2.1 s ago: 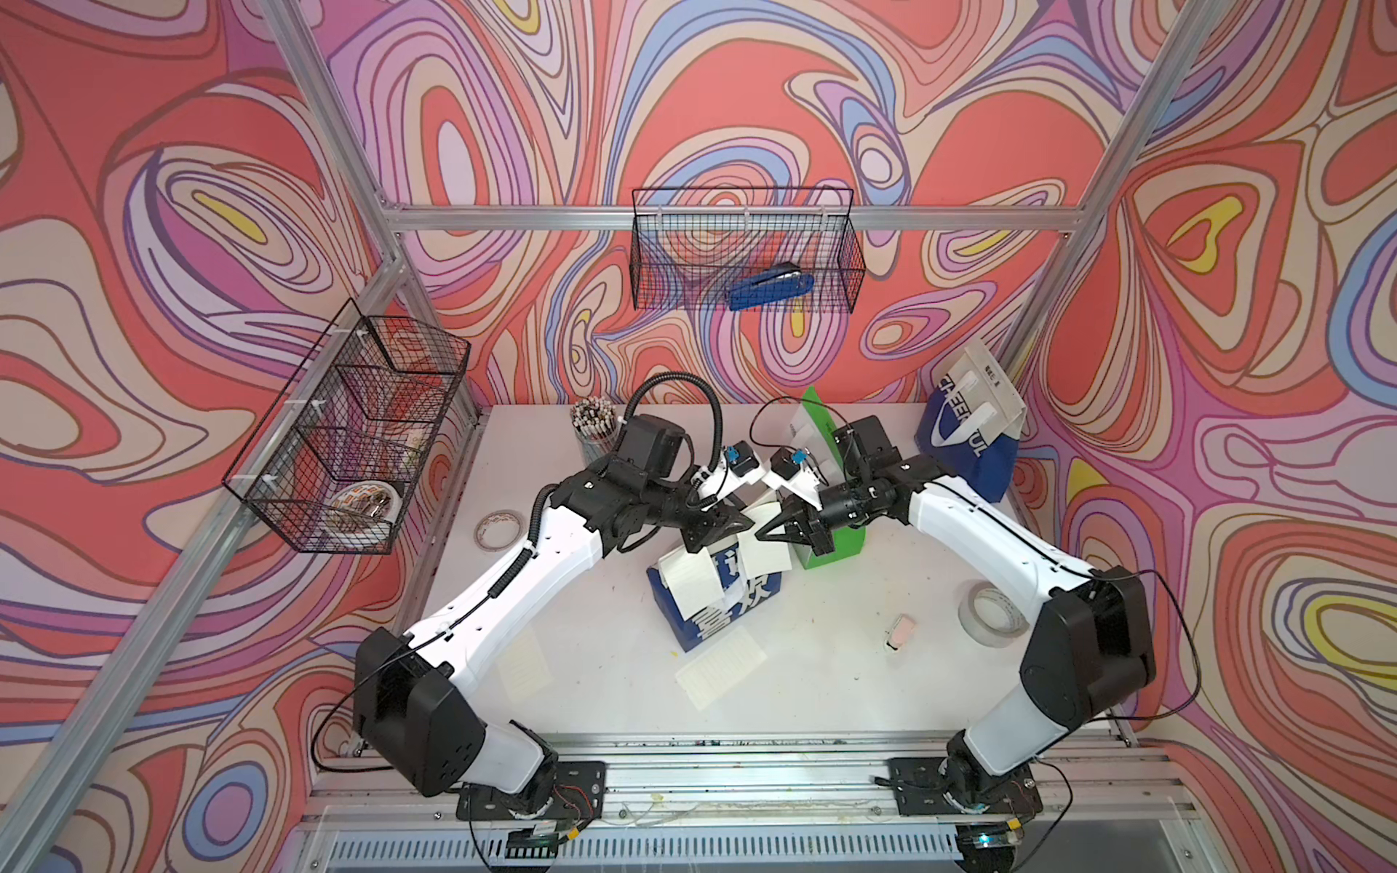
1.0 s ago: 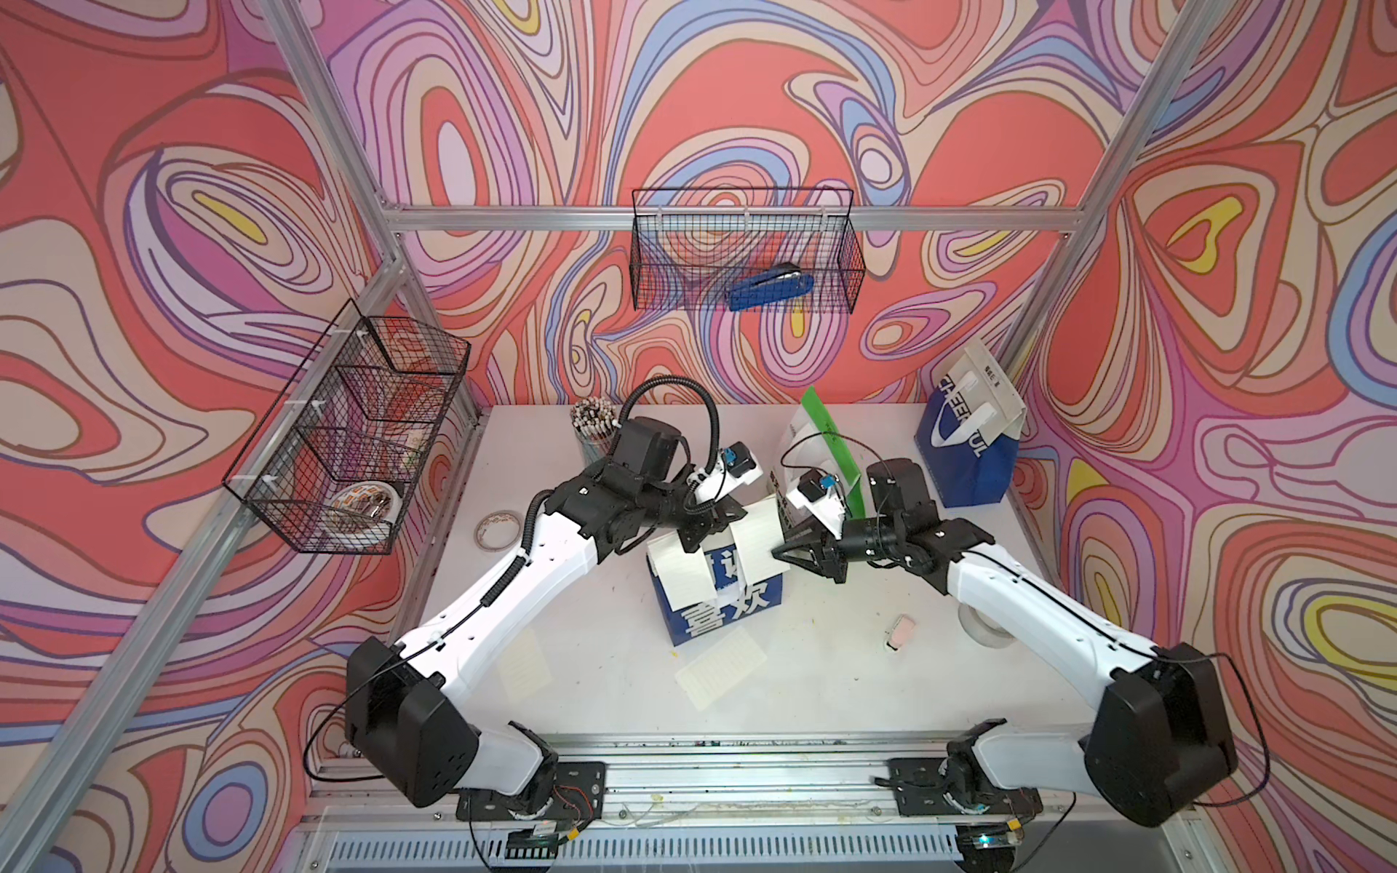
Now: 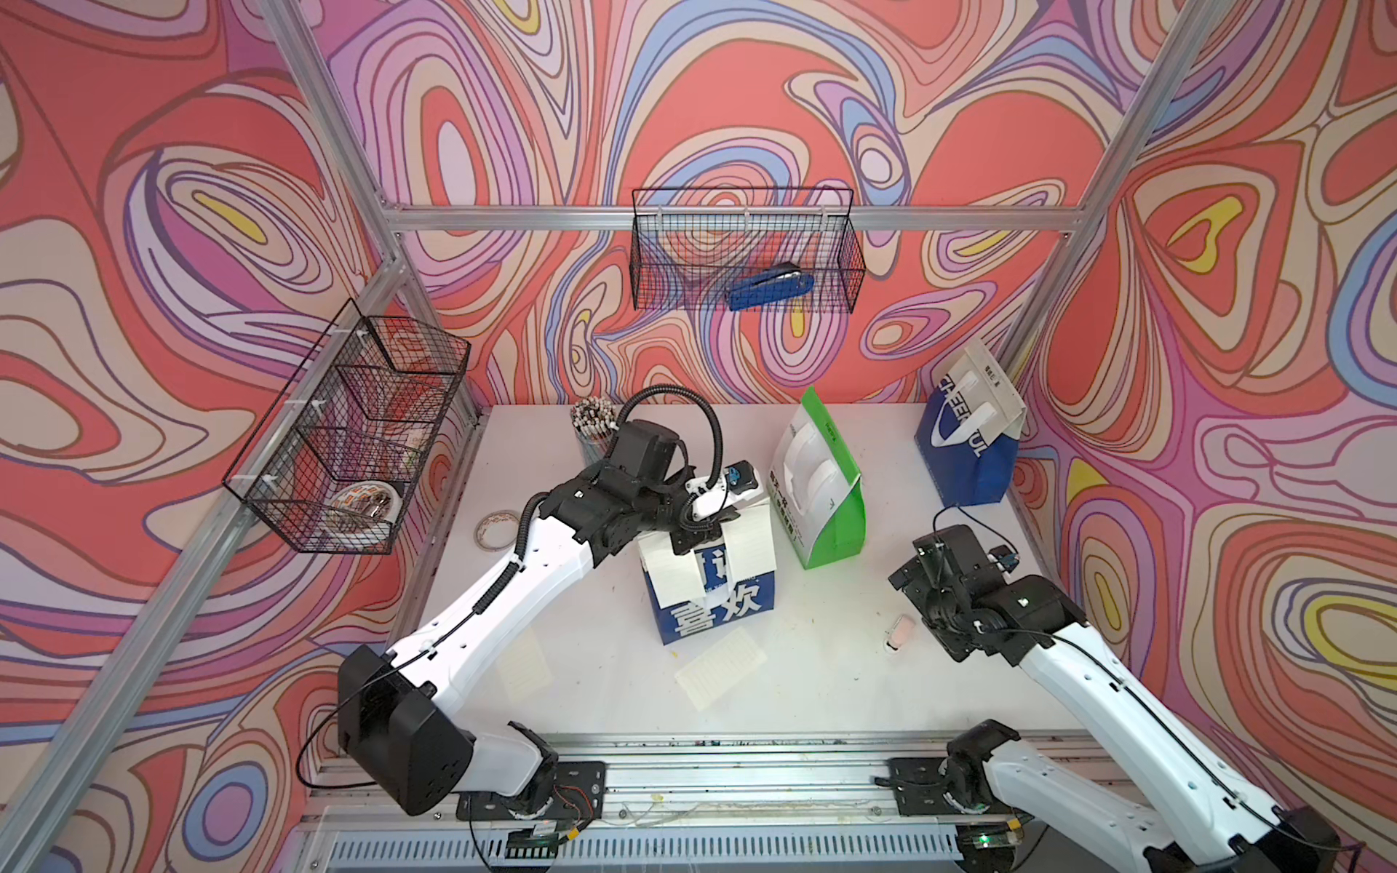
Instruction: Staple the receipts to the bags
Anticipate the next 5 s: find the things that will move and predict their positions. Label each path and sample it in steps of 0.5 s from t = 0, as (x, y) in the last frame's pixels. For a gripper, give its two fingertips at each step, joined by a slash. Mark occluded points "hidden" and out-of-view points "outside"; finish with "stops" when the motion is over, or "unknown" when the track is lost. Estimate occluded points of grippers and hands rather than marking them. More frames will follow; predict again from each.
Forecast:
small pink stapler: (899, 631) (899, 631) (899, 631) (897, 623) (864, 569) (799, 490) (768, 478) (760, 499) (755, 505) stops
robot's right gripper: (904, 576)/(944, 625) (895, 604)/(934, 649) (890, 601)/(915, 626) (889, 615)/(905, 629) (883, 550)/(894, 560) (795, 454)/(805, 458) (743, 465)/(754, 466) (759, 476)/(770, 476) (752, 482)/(765, 482) (741, 491)/(754, 486) (734, 497)/(747, 490)

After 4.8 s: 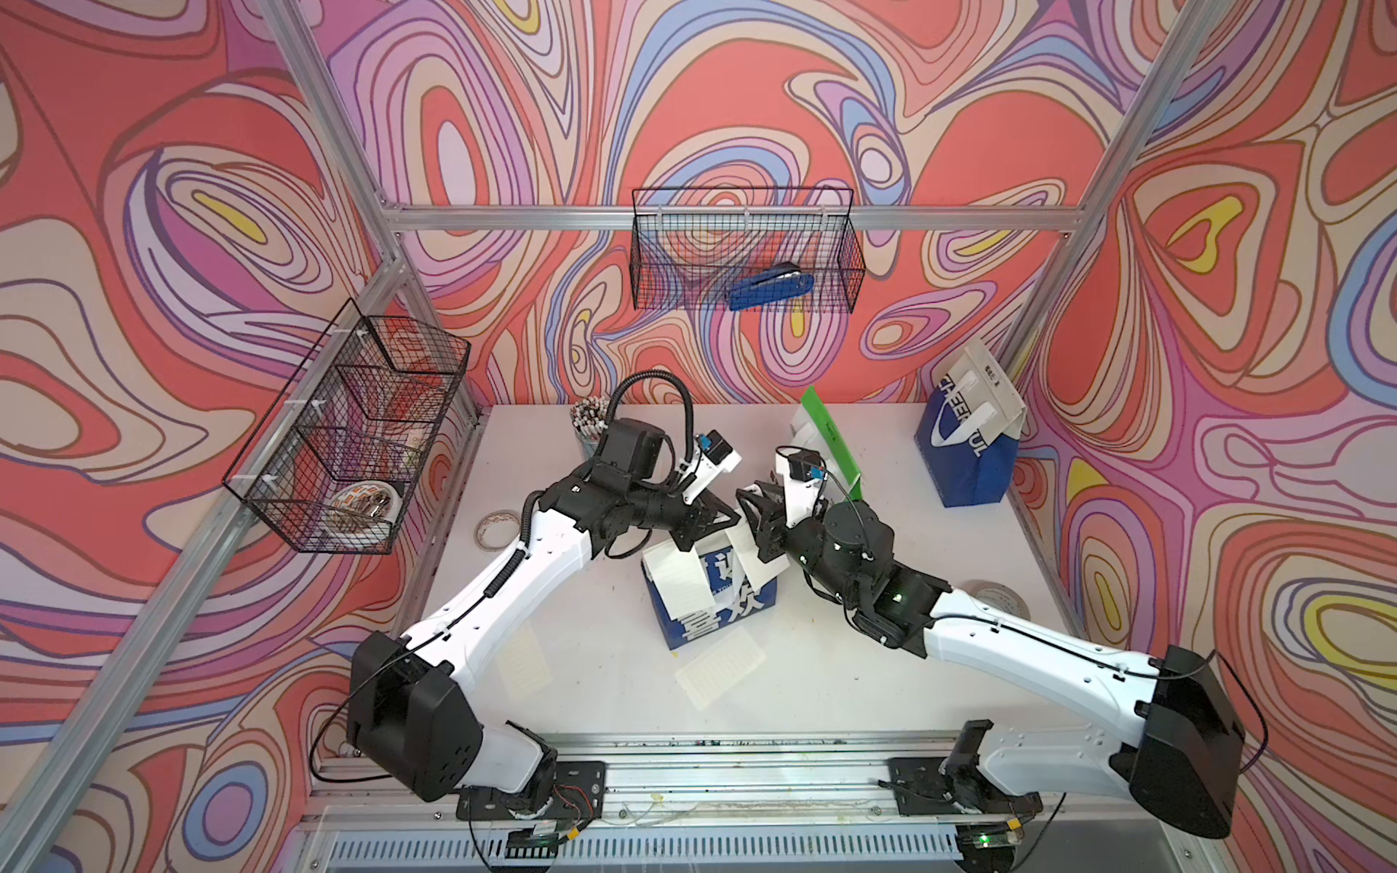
white paper receipt: (762, 550) (771, 563) (765, 556) (766, 554) (768, 554) (767, 555) (764, 556) (757, 566) (748, 582) stops
small pink stapler: (749, 506) (740, 511) (745, 505) (747, 504) (747, 504) (748, 508) (750, 514) (748, 529) (743, 548) stops
robot's left gripper: (739, 519)/(739, 519) (740, 522)/(740, 522) (740, 516)/(741, 517) (740, 516)/(741, 517) (741, 517)/(741, 517) (740, 515)/(740, 516) (739, 515)/(740, 516) (737, 533)/(737, 534) (732, 551)/(732, 552) stops
robot's right gripper: (736, 495)/(749, 488) (724, 503)/(742, 493) (734, 524)/(753, 510) (754, 515)/(776, 499) (738, 511)/(758, 497) (745, 504)/(756, 498) (750, 515)/(771, 503) (747, 529)/(777, 477) (737, 580)/(742, 527) (738, 579)/(739, 553) (737, 576)/(737, 558)

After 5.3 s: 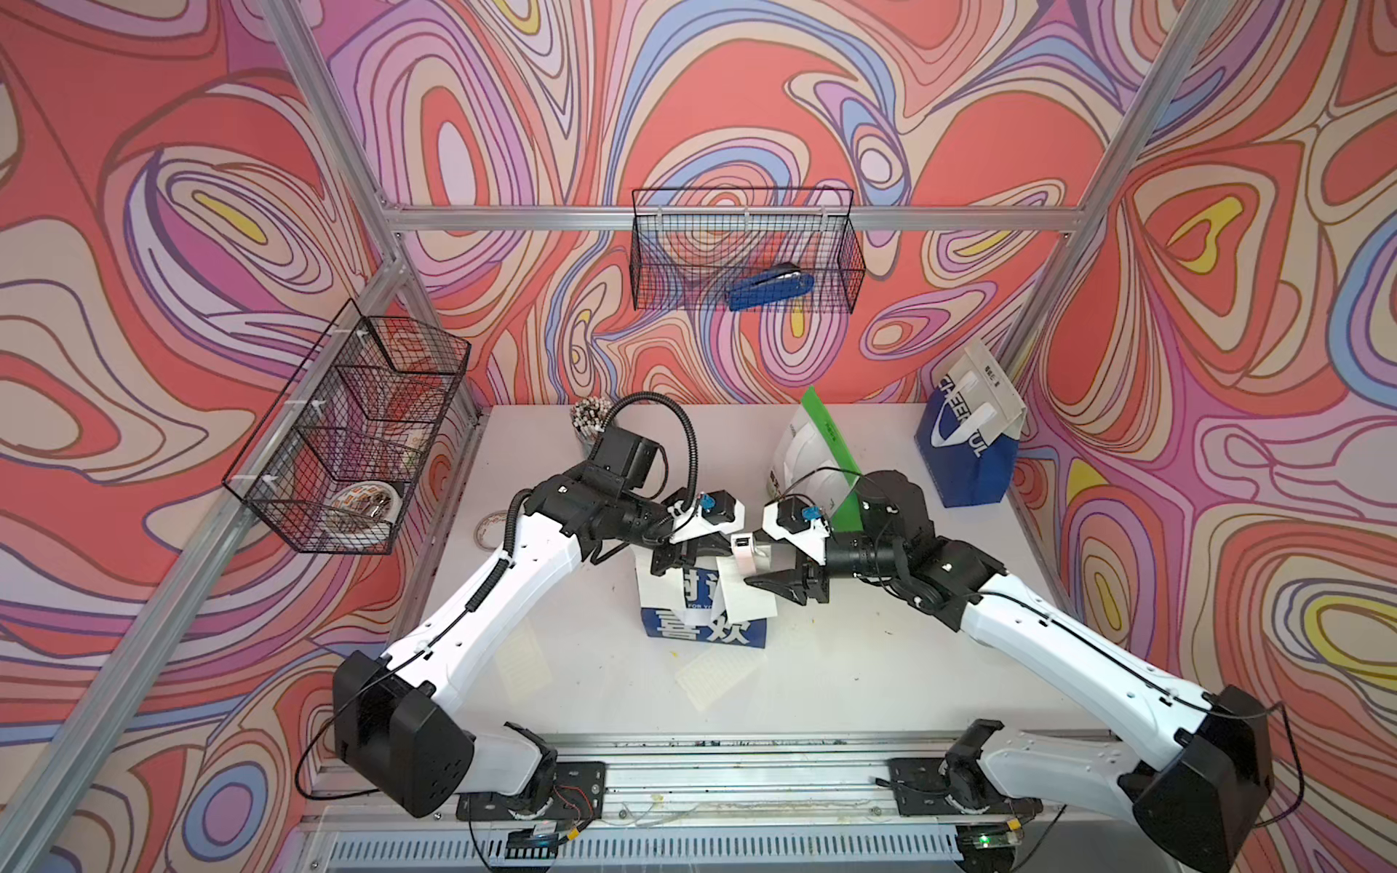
blue and white bag: (703, 594) (703, 583) (705, 581) (705, 581) (705, 581) (702, 578) (687, 557) (666, 519) (648, 493) (667, 468) (685, 443)
white paper receipt: (747, 587) (749, 557) (751, 548) (751, 547) (750, 545) (743, 533) (726, 508) (709, 469) (681, 432) (700, 409) (718, 386)
small pink stapler: (744, 552) (742, 519) (740, 506) (741, 503) (750, 495) (806, 509) (861, 588) (862, 646) stops
robot's left gripper: (732, 550)/(732, 551) (729, 523)/(729, 524) (732, 515)/(732, 516) (733, 514)/(733, 515) (733, 514)/(734, 515) (728, 508)/(729, 509) (709, 485)/(709, 485) (685, 447)/(686, 447) (647, 408)/(648, 409) (666, 380)/(667, 381) (693, 362)/(693, 363)
robot's right gripper: (745, 580)/(750, 539) (757, 511)/(783, 490) (728, 497)/(753, 482) (728, 500)/(746, 490) (738, 487)/(754, 480) (809, 476)/(826, 475) (882, 572)/(895, 584) (870, 637)/(880, 651) (864, 614)/(890, 656) (891, 567)/(923, 617) (906, 543)/(938, 592)

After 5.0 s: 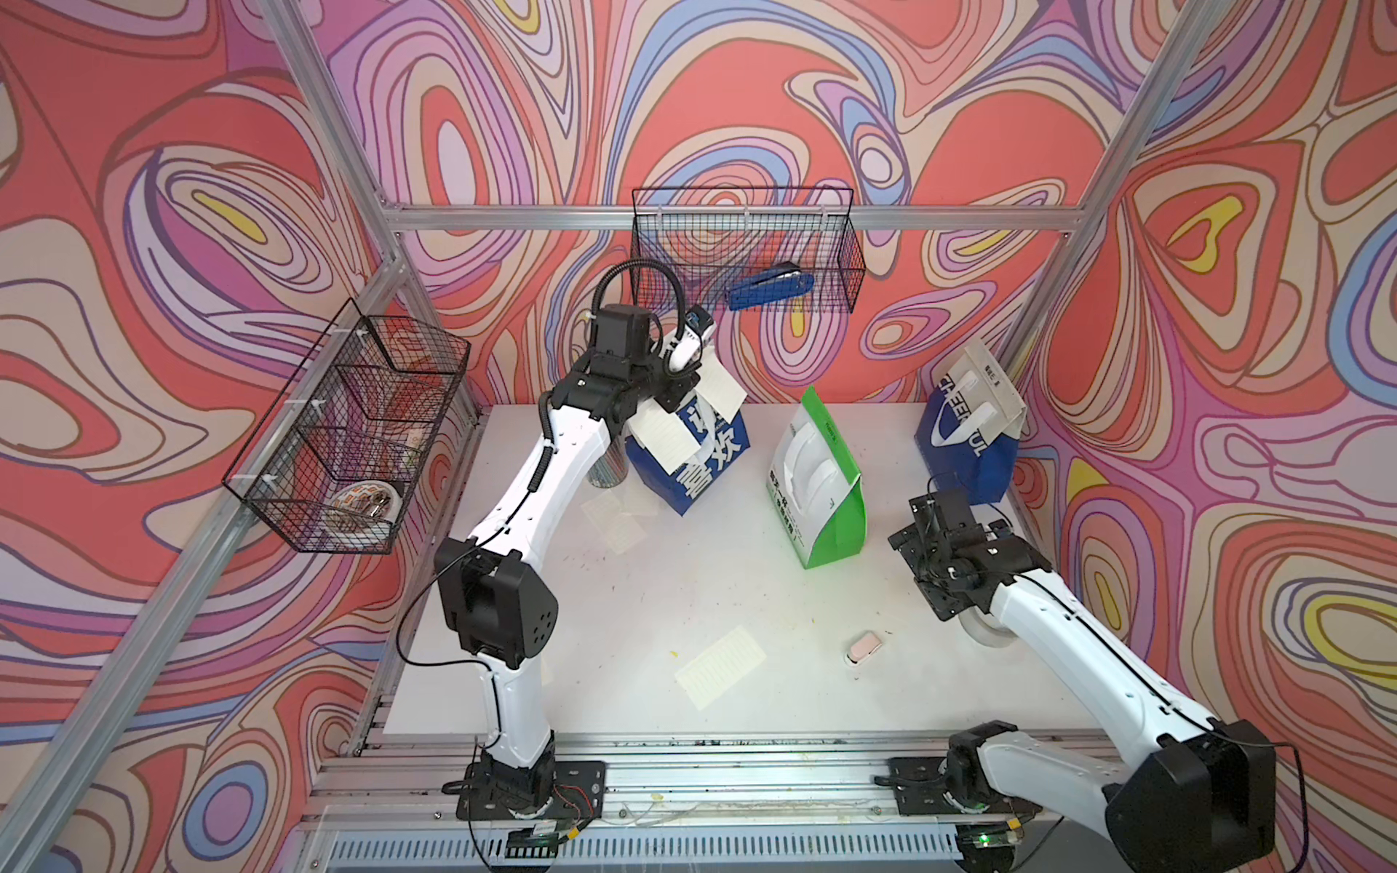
blue and white bag: (685, 443) (698, 435) (721, 432) (737, 435) stops
white paper receipt: (718, 386) (731, 383) (748, 376) (771, 383) stops
green and white bag: (816, 487) (816, 487) (816, 487) (816, 487) (816, 487) (811, 499) (803, 515) (762, 559) (762, 554) (764, 567) (764, 570)
robot's left gripper: (693, 362)/(693, 363) (708, 364)/(708, 365) (724, 357)/(724, 357) (728, 338)/(738, 346) (700, 356)/(721, 374) (643, 428)/(691, 459) (650, 484)/(689, 524) (621, 523)/(657, 547) (587, 519)/(632, 525) (586, 550)/(623, 530) (578, 568)/(618, 545)
robot's right gripper: (906, 543)/(938, 592) (897, 493)/(935, 534) (886, 455)/(923, 470) (845, 444)/(879, 446) (830, 446)/(853, 446) (838, 453)/(840, 453) (830, 486)/(831, 485) (778, 514)/(778, 512) (780, 504)/(781, 478) (777, 493)/(782, 454) (707, 684)/(689, 647)

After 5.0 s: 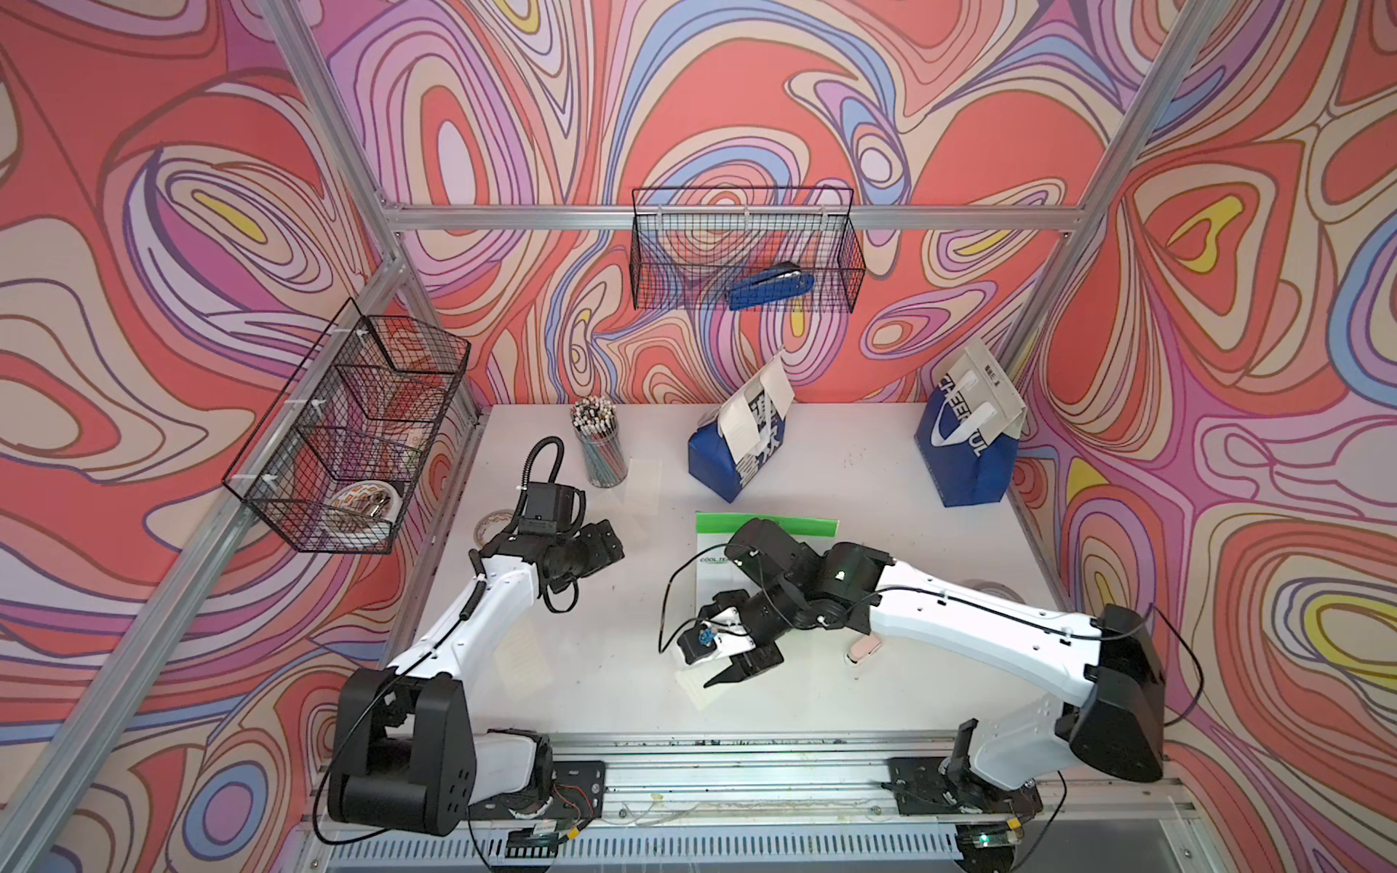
white paper receipt: (720, 666) (720, 666) (720, 666) (725, 666) (715, 669) (701, 663) (681, 645) (665, 627) (654, 614) (650, 608) (661, 593)
robot's left gripper: (579, 568)/(618, 545) (534, 610)/(572, 576) (517, 643)/(555, 601) (515, 644)/(553, 601) (517, 649)/(553, 607) (523, 632)/(563, 593) (585, 582)/(615, 553) (612, 604)/(635, 575) (617, 599)/(636, 574) (633, 583)/(634, 582) (647, 555)/(647, 555)
robot's right gripper: (707, 684)/(689, 647) (691, 727)/(703, 666) (695, 693)/(736, 652) (705, 681)/(743, 649) (704, 677)/(720, 658) (689, 673)/(692, 665) (665, 637)/(666, 626) (650, 615)/(651, 603) (639, 612)/(640, 600) (635, 612)/(636, 600) (662, 614)/(675, 564)

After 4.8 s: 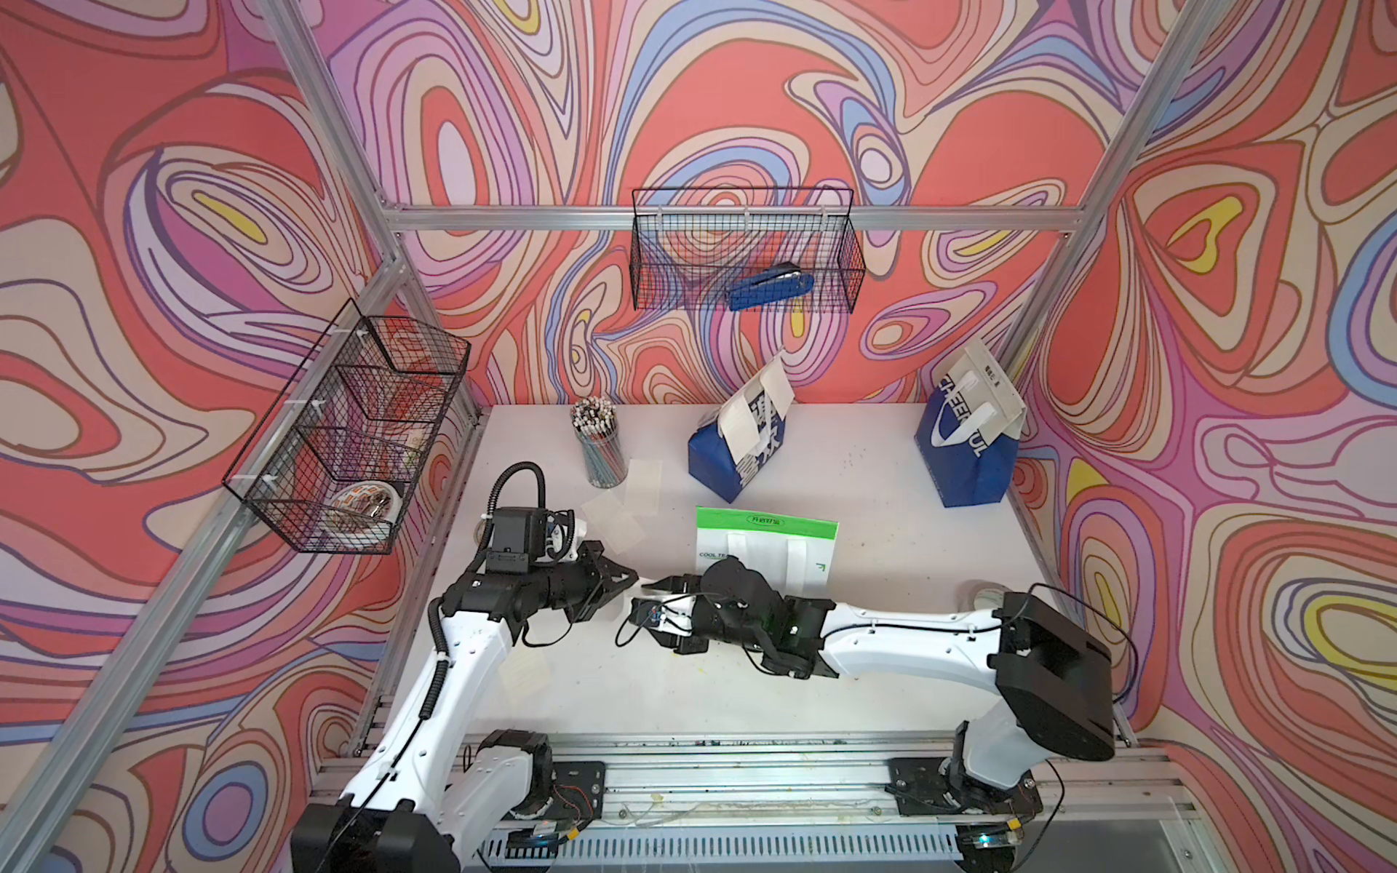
white paper receipt: (653, 605) (670, 580) (689, 560) (700, 565) (720, 561) (727, 554) (725, 552) (726, 549) (726, 546) (722, 535) (720, 535)
robot's left gripper: (636, 577)/(637, 576) (671, 539)/(671, 539) (684, 523)/(684, 523) (688, 509)/(688, 529) (684, 502)/(698, 528) (714, 498)/(715, 516) (715, 503)/(714, 516) (713, 511)/(714, 519) (710, 514)/(711, 515) (702, 507)/(703, 508) (701, 507)/(702, 508)
robot's right gripper: (639, 620)/(644, 588) (686, 587)/(712, 531) (694, 587)/(701, 556) (699, 562)/(699, 562) (721, 557)/(722, 557) (729, 550)/(729, 550) (725, 544)/(725, 543) (728, 541)/(729, 541) (730, 544)/(738, 537) (812, 516)/(855, 540) (865, 600)/(897, 636)

